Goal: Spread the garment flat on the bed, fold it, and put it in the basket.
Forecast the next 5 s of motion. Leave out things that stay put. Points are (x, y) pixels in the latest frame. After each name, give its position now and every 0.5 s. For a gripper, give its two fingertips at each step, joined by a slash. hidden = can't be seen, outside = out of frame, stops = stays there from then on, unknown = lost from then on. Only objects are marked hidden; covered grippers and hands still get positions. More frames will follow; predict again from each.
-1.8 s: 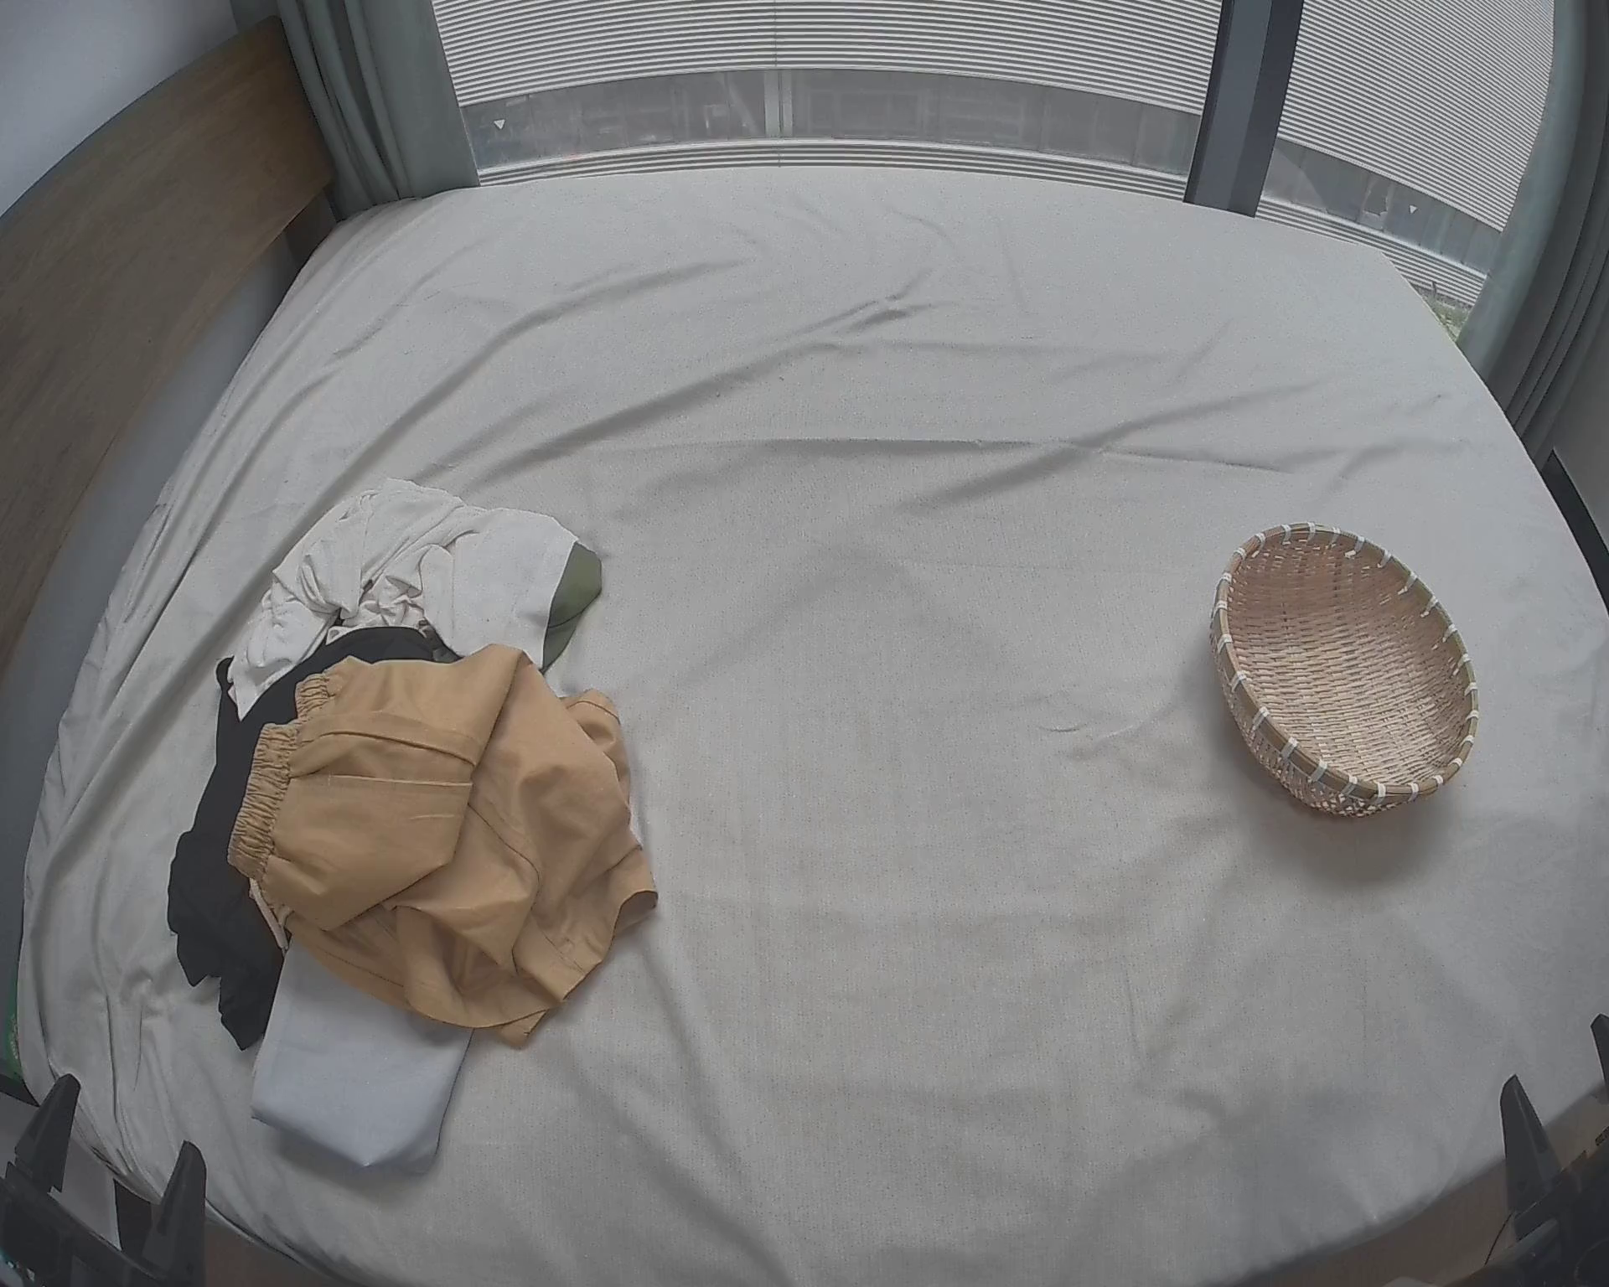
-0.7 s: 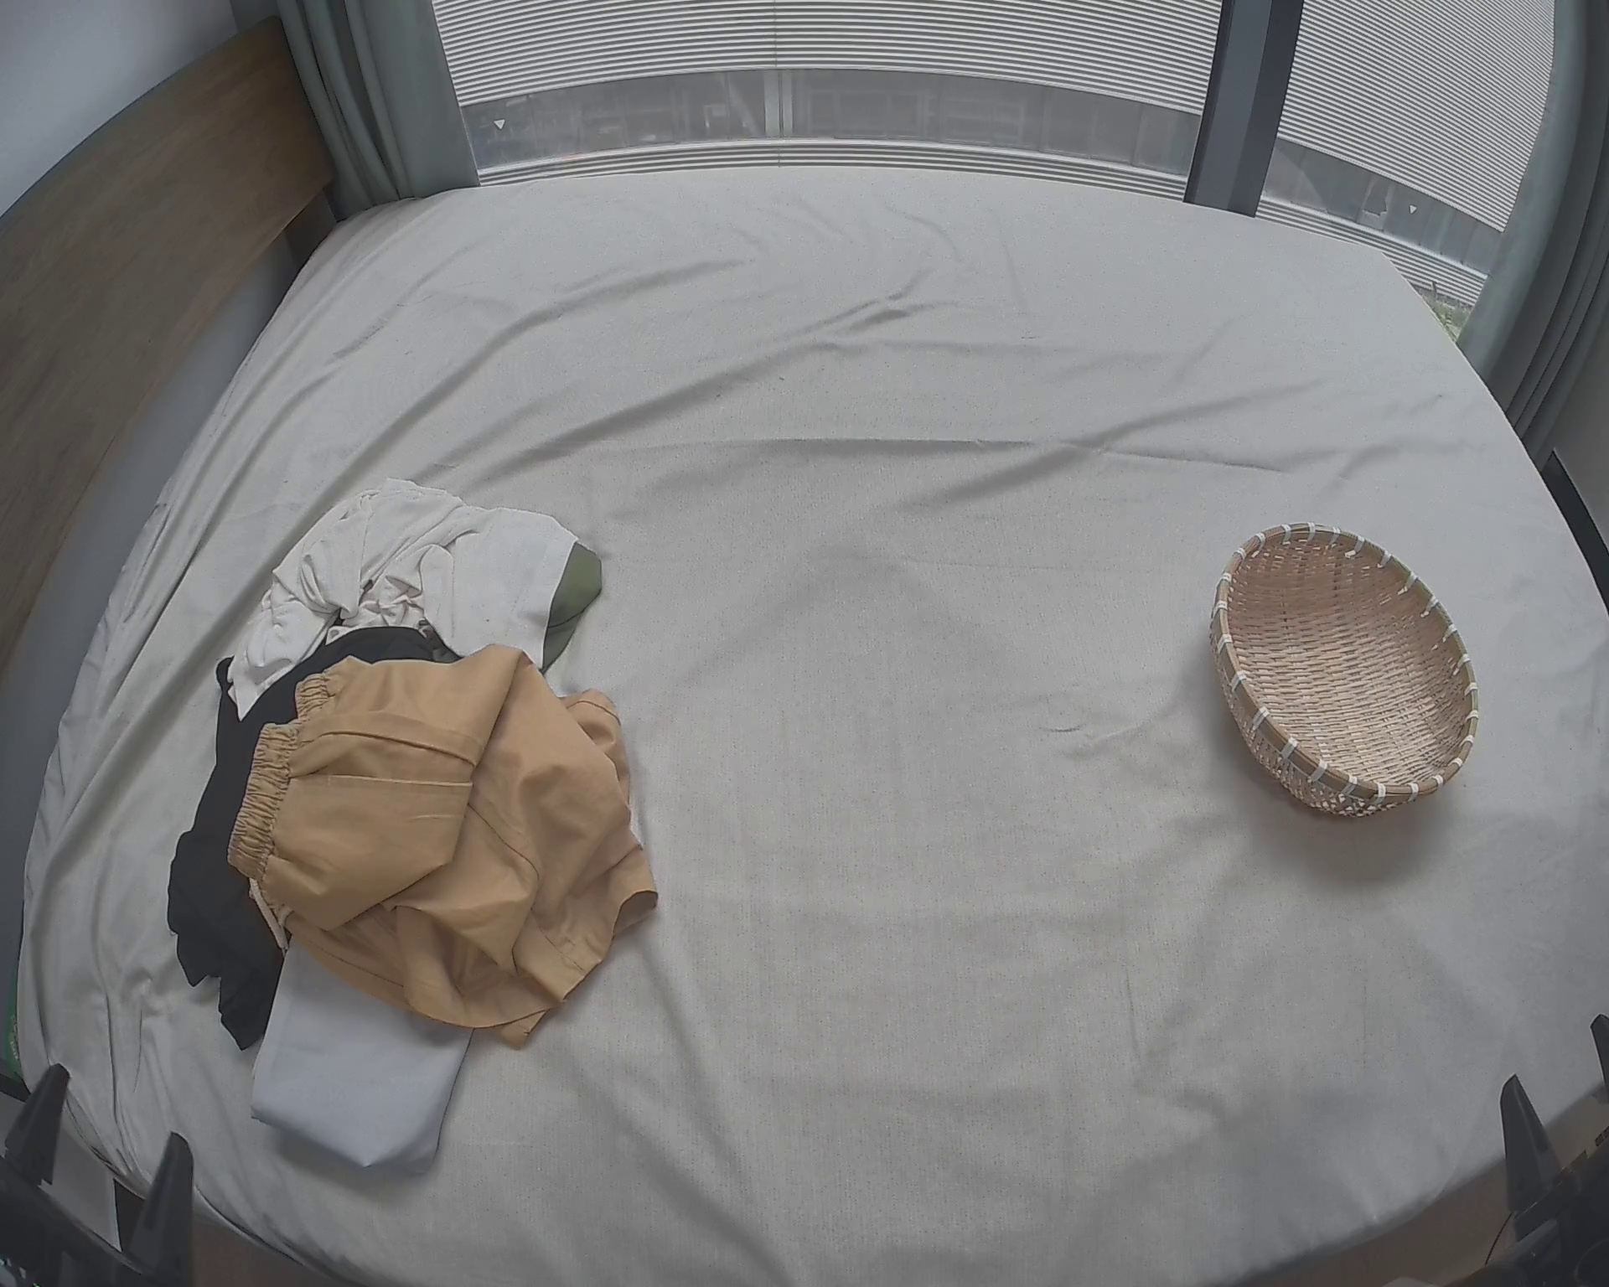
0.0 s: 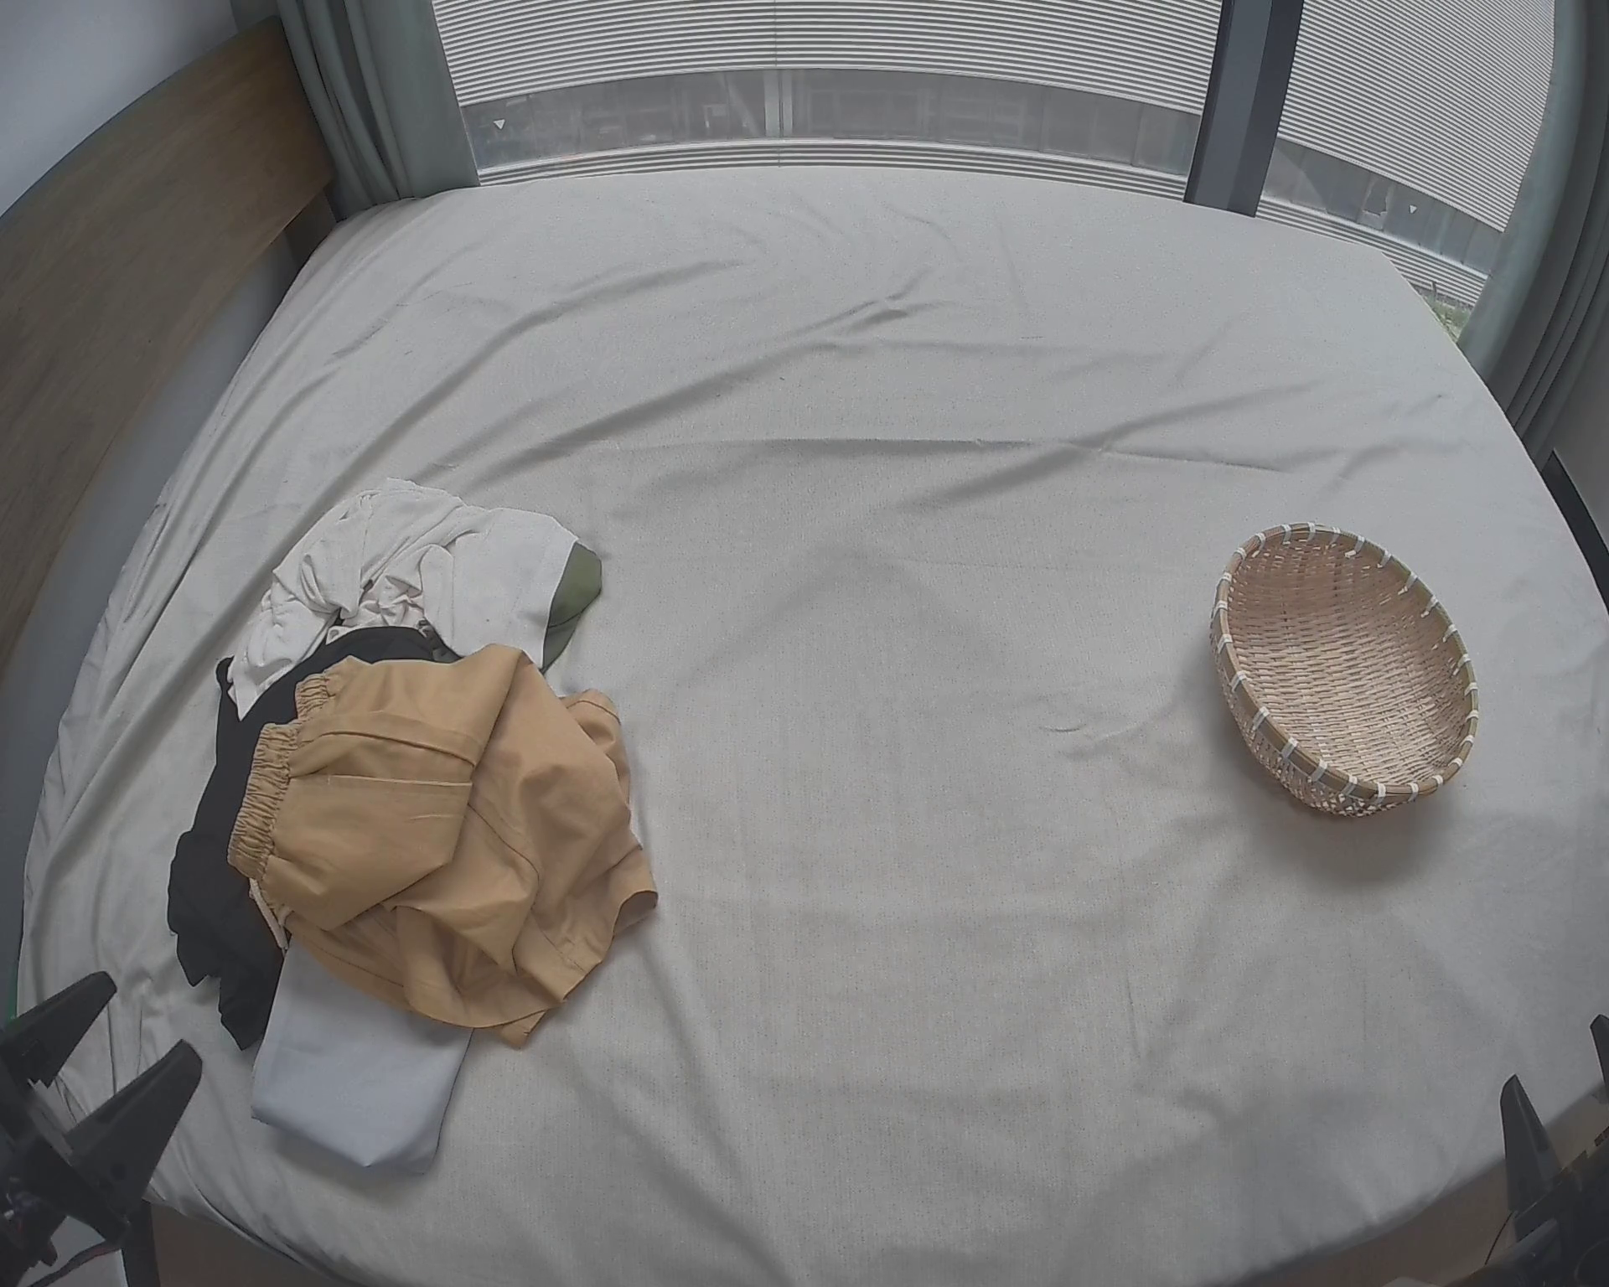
tan drawstring shorts: (447, 837) (447, 837) (447, 837) (447, 837) (447, 837) (447, 837) (448, 836) (449, 835) (450, 834) (474, 826) (505, 821)
robot's left gripper: (116, 970)/(193, 1038) (256, 993)/(335, 1007) (341, 1019)/(432, 1017) (402, 1046)/(499, 1040) (444, 1042)/(540, 1032) (469, 1042)/(563, 1032) (480, 1012)/(569, 990) (495, 1012)/(585, 991) (530, 993)/(548, 989) (590, 952)/(595, 950) (739, 890)/(745, 889)

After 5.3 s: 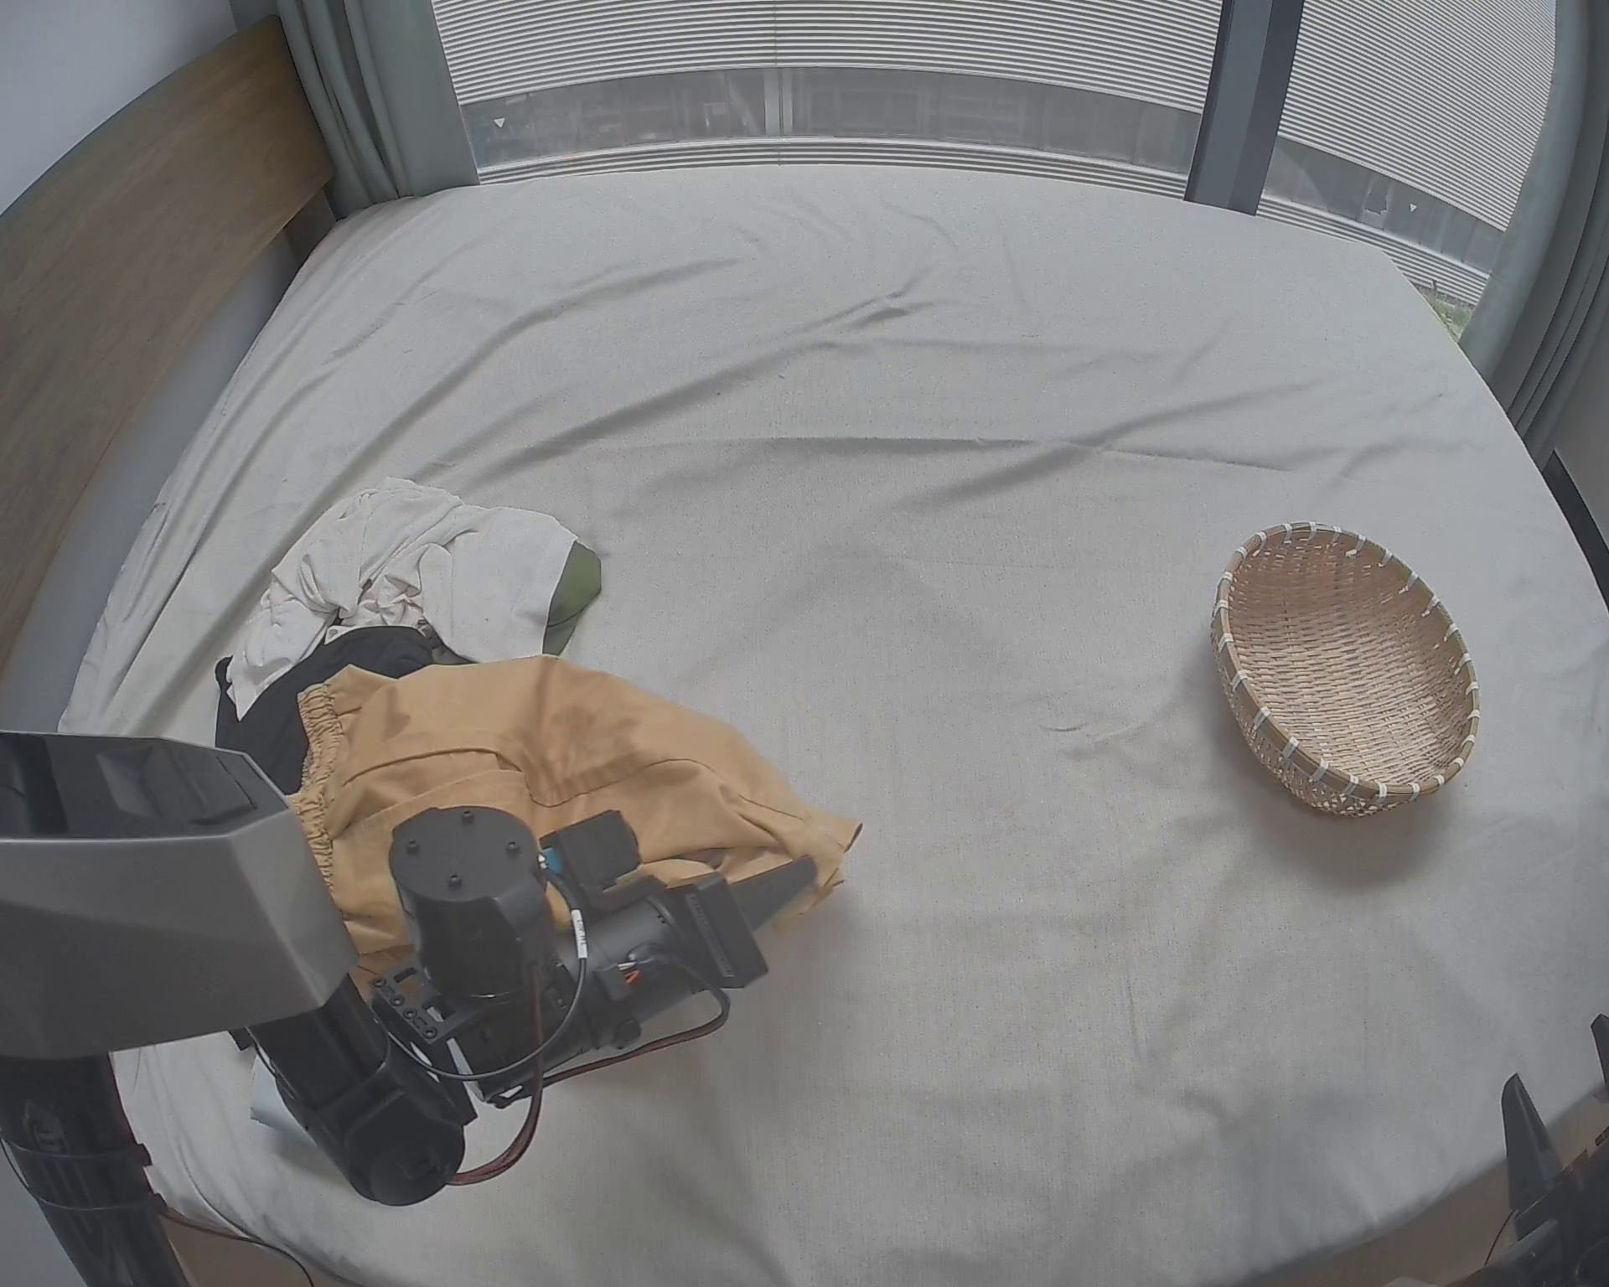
tan drawstring shorts: (543, 827) (632, 835) (724, 849) (776, 865) (792, 880) stops
robot's left gripper: (813, 863)/(819, 862) (957, 818)/(963, 817) (1076, 814)/(1083, 813) (1071, 821)/(1139, 817) (997, 851)/(1124, 842) (718, 893)/(834, 893) (504, 923)/(595, 918) (495, 957)/(586, 950) (544, 947)/(636, 939) (574, 945)/(669, 941) (598, 893)/(687, 873)

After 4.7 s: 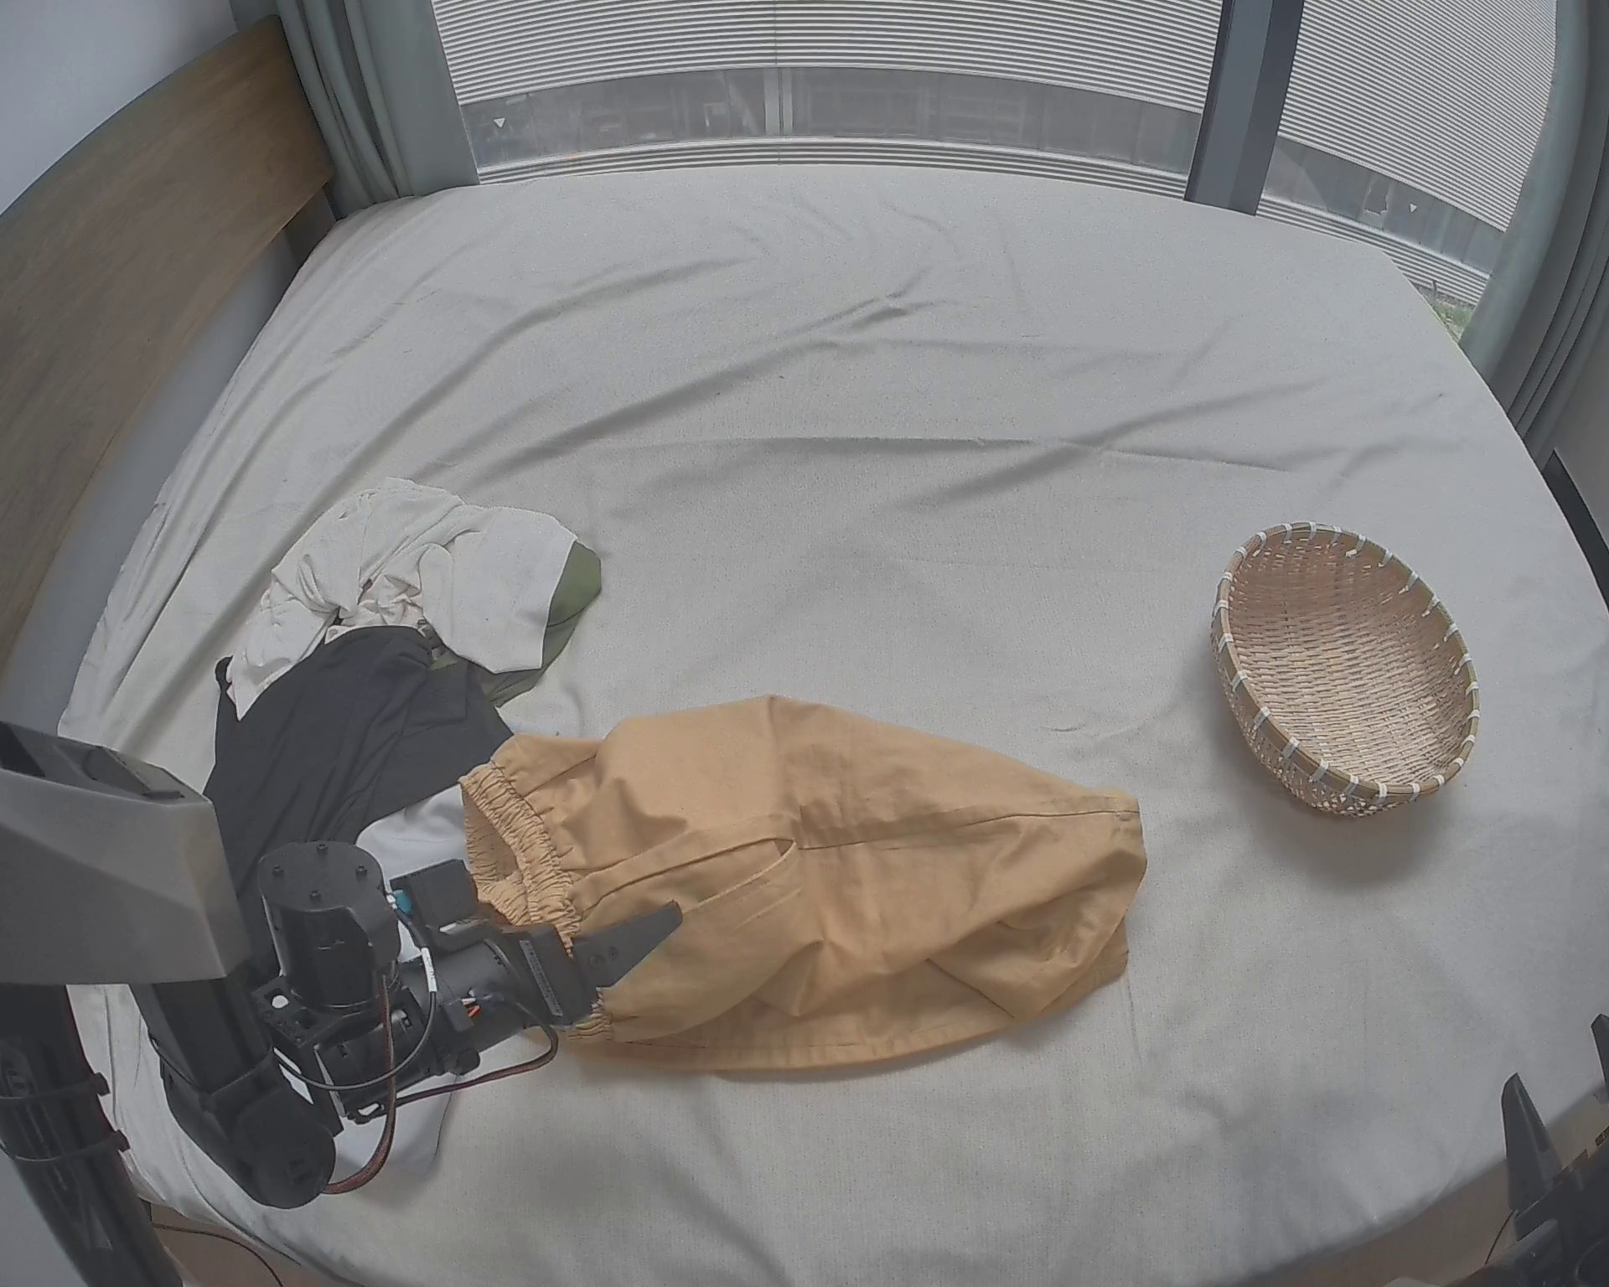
tan drawstring shorts: (795, 887) (797, 889) (800, 890) (800, 888) (784, 870) (764, 834) (762, 824) stops
robot's left gripper: (586, 916)/(677, 903) (601, 911)/(691, 894) (617, 919)/(711, 909) (651, 894)/(657, 894) (600, 688)/(605, 686) (571, 556)/(575, 554) (586, 511)/(591, 509) (584, 505)/(589, 503) (594, 522)/(599, 520) stops
robot's right gripper: (1520, 1070)/(1601, 1014) (1521, 1070)/(1602, 1014) (1521, 1069)/(1602, 1014) (1521, 1070)/(1602, 1014) (1521, 1070)/(1602, 1014) (1521, 1070)/(1601, 1014) (1520, 1071)/(1601, 1014) (1521, 1069)/(1601, 1015) (1524, 1066)/(1604, 1014) (1600, 964)/outside (1495, 791)/(1533, 790)

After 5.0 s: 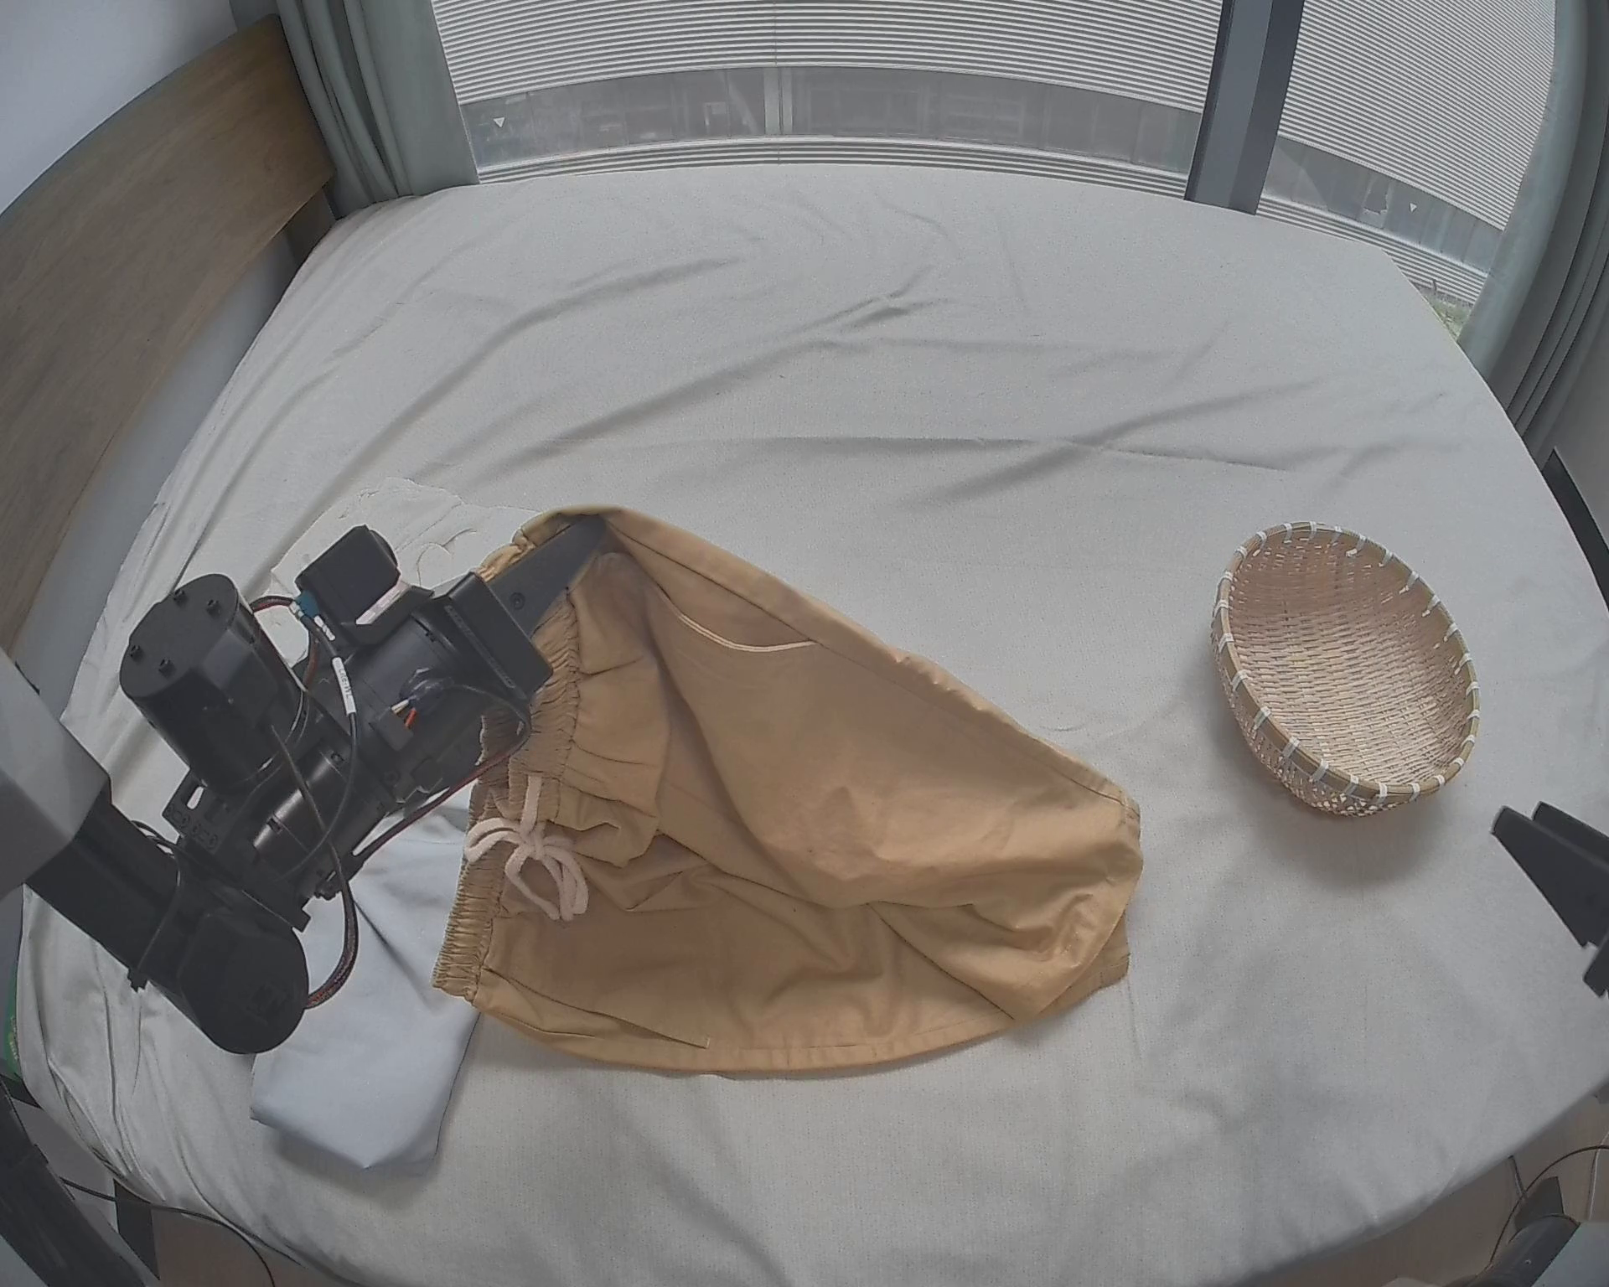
robot's left gripper: (590, 523)/(595, 521) (587, 524)/(592, 522) (586, 527)/(591, 525) (587, 526)/(592, 524) (591, 524)/(597, 522) (591, 523)/(597, 521) (572, 567)/(578, 565) (568, 579)/(573, 577) (570, 584)/(575, 582) (570, 584)/(575, 582) (566, 607)/(571, 606)
robot's right gripper: (1495, 791)/(1533, 790) (1297, 781)/(1372, 794) (1188, 801)/(1265, 827) (1126, 817)/(1200, 851) (1097, 830)/(1167, 868) (1102, 841)/(1117, 852) (1129, 840)/(1132, 842) (1096, 844)/(1132, 860) (1078, 805)/(1145, 837) (1068, 789)/(1134, 821) (1072, 860)/(1075, 861)

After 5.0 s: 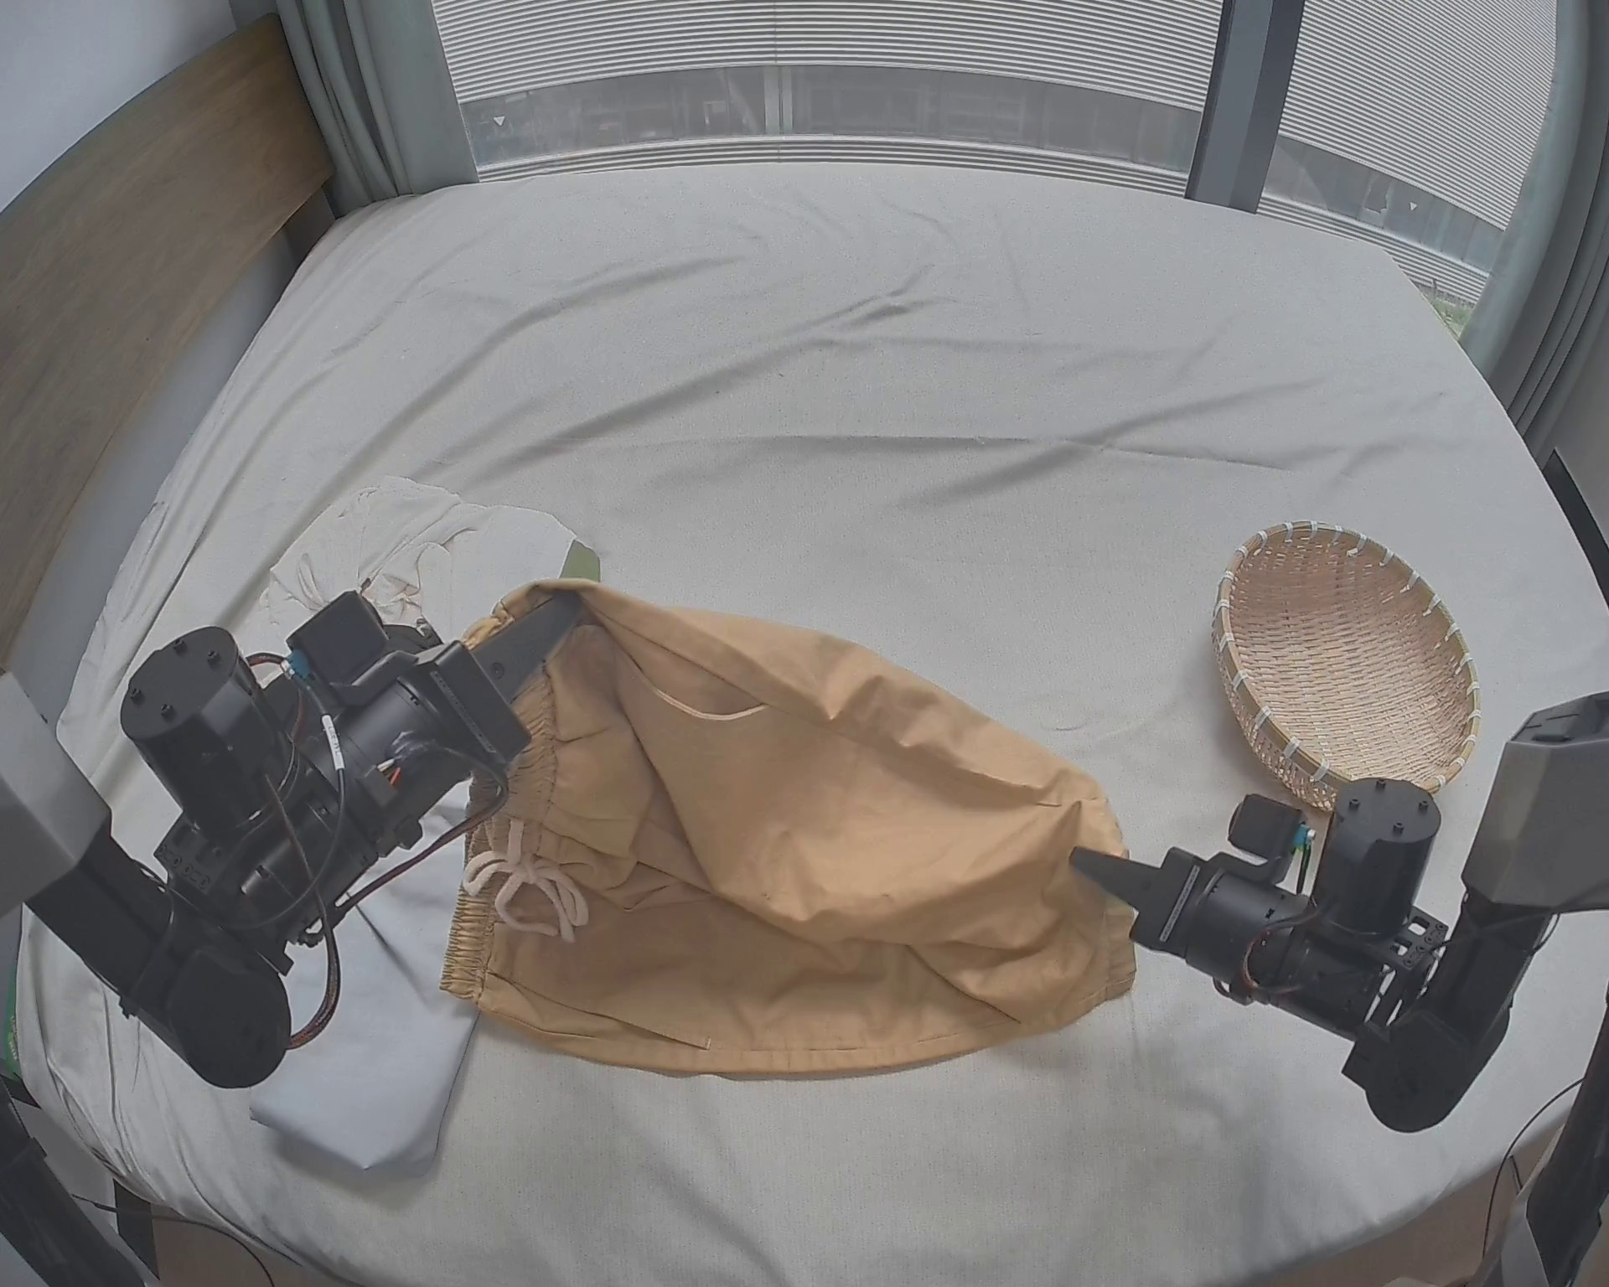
tan drawstring shorts: (762, 845) (769, 870) (769, 872) (769, 872) (769, 872) (769, 872) (769, 872) (769, 868) (767, 857) (777, 830) (793, 793)
robot's left gripper: (566, 607)/(571, 606) (536, 675)/(541, 674) (533, 679)/(538, 677) (534, 680)/(539, 678) (535, 679)/(540, 678) (533, 679)/(538, 677) (533, 679)/(537, 677) (532, 679)/(537, 678) (530, 665)/(534, 663) (527, 640)/(530, 641) (456, 612)/(458, 613)
robot's right gripper: (1072, 860)/(1075, 861) (1033, 993)/(1037, 993) (1023, 932)/(1099, 946) (1043, 859)/(1112, 886) (1037, 852)/(1106, 880) (984, 853)/(1056, 876) (958, 844)/(1032, 863) (993, 869)/(1013, 872) (1023, 846)/(1027, 846) (1170, 683)/(1172, 684) (1264, 550)/(1266, 553)

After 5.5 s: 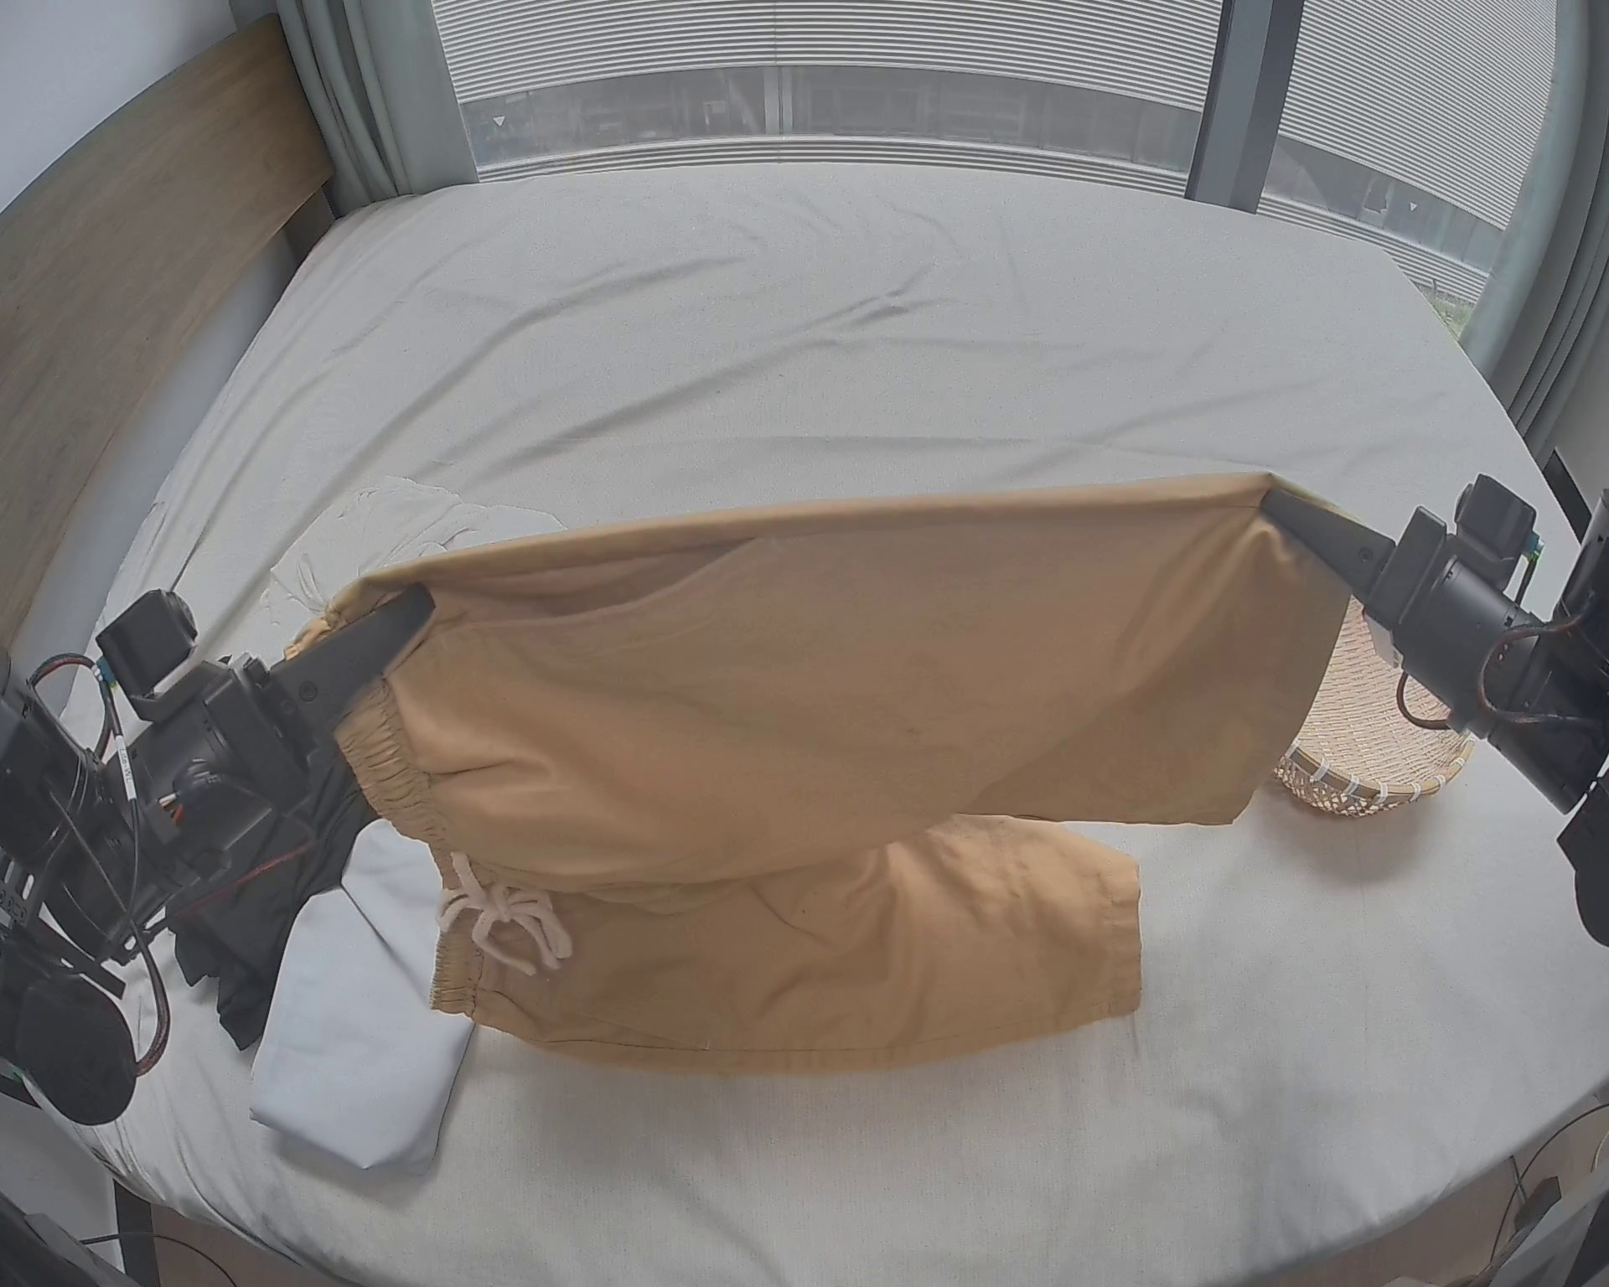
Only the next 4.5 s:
tan drawstring shorts: (809, 757) (808, 751) (807, 751) (801, 752) (790, 771) (782, 794) stops
robot's left gripper: (410, 594)/(412, 593) (395, 554)/(397, 552) (450, 538)/(452, 535) (481, 521)/(484, 518) (498, 497)/(510, 486) (475, 557)/(531, 501) (423, 652)/(487, 602) (480, 738)/(553, 713) (518, 762)/(595, 744) (518, 774)/(595, 756)
robot's right gripper: (1278, 487)/(1280, 490) (1263, 480)/(1265, 483) (1209, 466)/(1212, 470) (1163, 466)/(1166, 469) (1134, 445)/(1145, 456) (1107, 508)/(1167, 558) (1139, 663)/(1199, 699) (1121, 825)/(1185, 852) (1090, 913)/(1159, 932) (1104, 976)/(1108, 977)

